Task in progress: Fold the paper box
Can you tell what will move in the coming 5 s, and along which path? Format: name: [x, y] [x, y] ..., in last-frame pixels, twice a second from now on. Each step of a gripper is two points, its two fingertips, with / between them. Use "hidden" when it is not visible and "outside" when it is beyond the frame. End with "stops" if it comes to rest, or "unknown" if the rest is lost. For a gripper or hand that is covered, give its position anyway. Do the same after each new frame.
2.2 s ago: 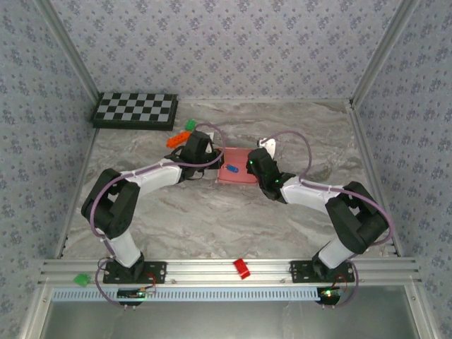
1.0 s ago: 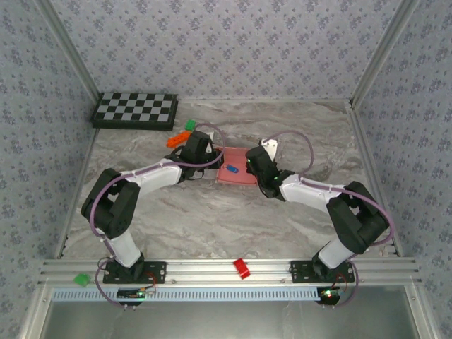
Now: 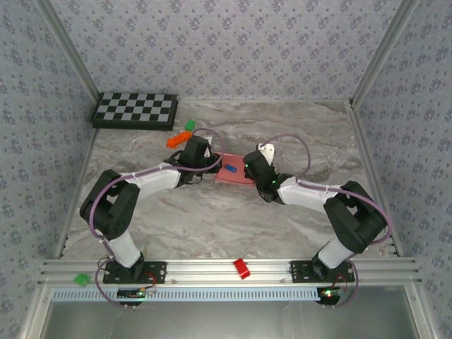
robot's left gripper: [217, 161]/[219, 161] [215, 166]/[217, 166] [213, 171]/[215, 170] [209, 170]/[214, 170] [202, 174]/[208, 174] [182, 166]/[190, 165] [189, 149]/[201, 148] [206, 149]/[217, 149] [208, 160]/[218, 159] [210, 169]/[219, 168] [213, 174]/[219, 172]
robot's right gripper: [253, 162]/[258, 162] [251, 166]/[256, 167] [250, 173]/[255, 173] [250, 175]/[257, 176] [250, 178]/[260, 179] [266, 183]/[276, 185] [279, 169]/[289, 172] [256, 158]/[267, 159] [250, 166]/[260, 167] [249, 170]/[258, 171] [247, 167]/[254, 167]

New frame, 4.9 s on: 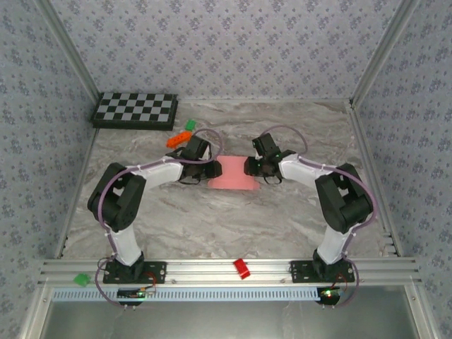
pink paper box: [233, 172] [233, 172] [234, 171] [233, 171] [235, 171] [237, 173] stops
robot's left gripper: [212, 173]/[219, 172] [213, 179]/[220, 177] [207, 168]/[220, 167] [210, 154]/[223, 155] [218, 159]/[230, 159] [218, 168]/[228, 167] [222, 170]/[231, 168] [217, 167]/[228, 165] [222, 167]/[231, 166] [224, 172]/[230, 171] [223, 171]/[227, 170]
robot's right gripper: [248, 169]/[255, 170] [241, 159]/[248, 158] [254, 147]/[265, 146] [275, 171]/[287, 172] [273, 181]/[284, 183] [269, 181]/[279, 183] [263, 179]/[272, 181] [258, 173]/[268, 176] [254, 175]/[264, 181] [251, 175]/[259, 180] [247, 177]/[252, 180]

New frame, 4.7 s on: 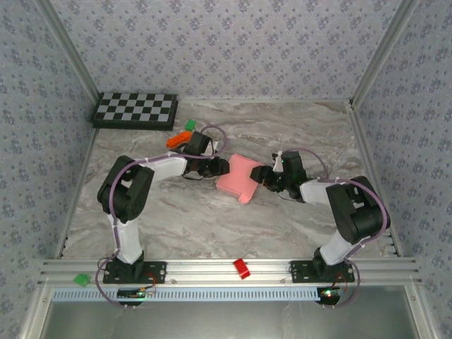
pink paper box: [241, 177] [239, 174] [238, 171] [236, 168] [232, 167] stops
robot's left gripper: [223, 172]/[229, 171] [223, 171]/[227, 170] [223, 170]/[228, 168] [222, 174]/[228, 172] [216, 174]/[222, 171] [217, 164]/[223, 162] [223, 160]/[229, 158] [221, 159]/[228, 157] [208, 137]/[221, 137] [224, 147]/[240, 155] [226, 157]/[238, 167]
robot's right gripper: [250, 175]/[257, 179] [246, 175]/[251, 178] [244, 169]/[249, 171] [238, 160]/[243, 162] [233, 154]/[240, 157] [248, 156]/[253, 158] [241, 179]/[246, 180] [234, 178]/[239, 179] [257, 172]/[263, 174] [274, 174]/[281, 176] [275, 176]/[282, 178]

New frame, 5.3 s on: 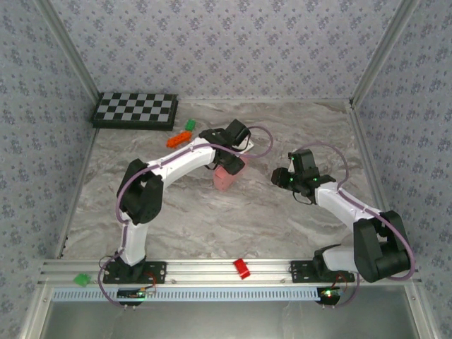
robot's left gripper: [227, 157]/[235, 167] [229, 156]/[234, 166] [229, 162]/[231, 172] [233, 162]/[233, 175] [232, 154]/[234, 171] [205, 136]/[217, 150] [188, 154]/[203, 161] [196, 158]/[208, 163] [201, 164]/[210, 166] stops
robot's right gripper: [275, 177]/[282, 179] [276, 177]/[283, 179] [277, 178]/[284, 180] [278, 180]/[286, 182] [279, 178]/[288, 181] [274, 163]/[284, 164] [258, 163]/[267, 162] [254, 165]/[263, 164] [252, 165]/[258, 164] stops

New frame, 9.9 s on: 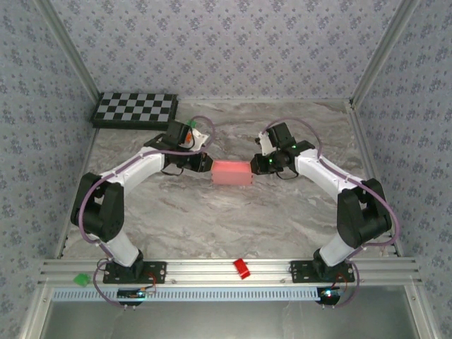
robot's left gripper: [210, 166]/[212, 166] [210, 169]/[212, 169] [209, 167]/[213, 168] [206, 161]/[214, 163] [208, 161]/[216, 162] [209, 162]/[216, 162] [208, 164]/[215, 164] [207, 167]/[214, 167] [207, 169]/[215, 169] [204, 158]/[217, 161] [218, 151]/[231, 163]
robot's right gripper: [253, 169]/[254, 169] [251, 170]/[255, 169] [248, 169]/[257, 168] [249, 162]/[258, 161] [252, 160]/[260, 161] [251, 163]/[259, 164] [251, 165]/[258, 166] [250, 165]/[258, 166] [249, 159]/[256, 159] [253, 153]/[263, 152] [268, 167]/[278, 168]

